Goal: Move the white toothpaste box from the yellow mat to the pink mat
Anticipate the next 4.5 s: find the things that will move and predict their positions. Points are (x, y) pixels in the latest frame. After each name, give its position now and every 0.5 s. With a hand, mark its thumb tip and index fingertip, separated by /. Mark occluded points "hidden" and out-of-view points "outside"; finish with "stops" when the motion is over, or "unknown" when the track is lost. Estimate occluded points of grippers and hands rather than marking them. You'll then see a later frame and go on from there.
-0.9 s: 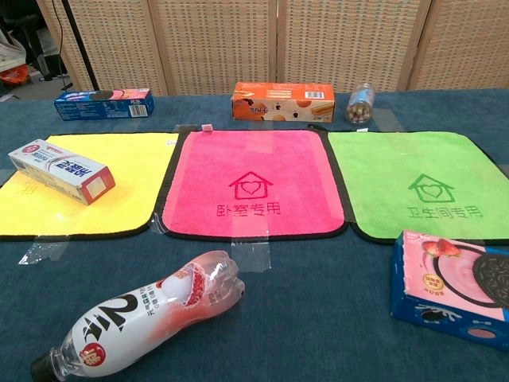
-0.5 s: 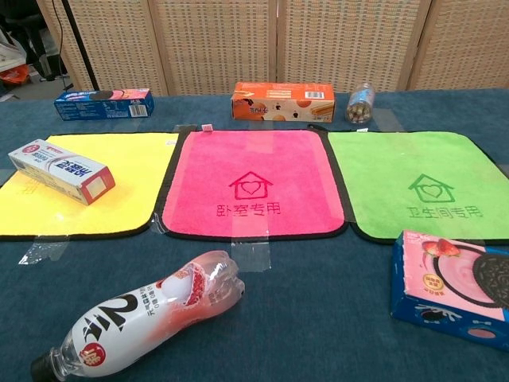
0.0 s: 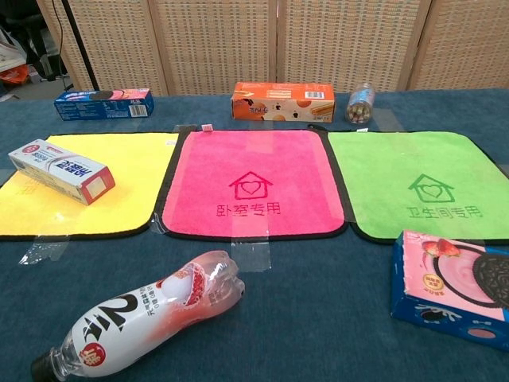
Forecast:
white toothpaste box: (61, 171) (61, 171) (70, 173) (110, 182) (130, 187) (130, 187) (130, 187) (174, 175) (216, 165) (239, 161)
robot hand: outside outside (10, 133)/(34, 118) (58, 133)/(86, 116) (87, 111)/(107, 84) (66, 180)/(101, 99) (100, 190)/(136, 115) (149, 177)/(189, 105) (197, 167)/(242, 98) (225, 165)/(274, 96)

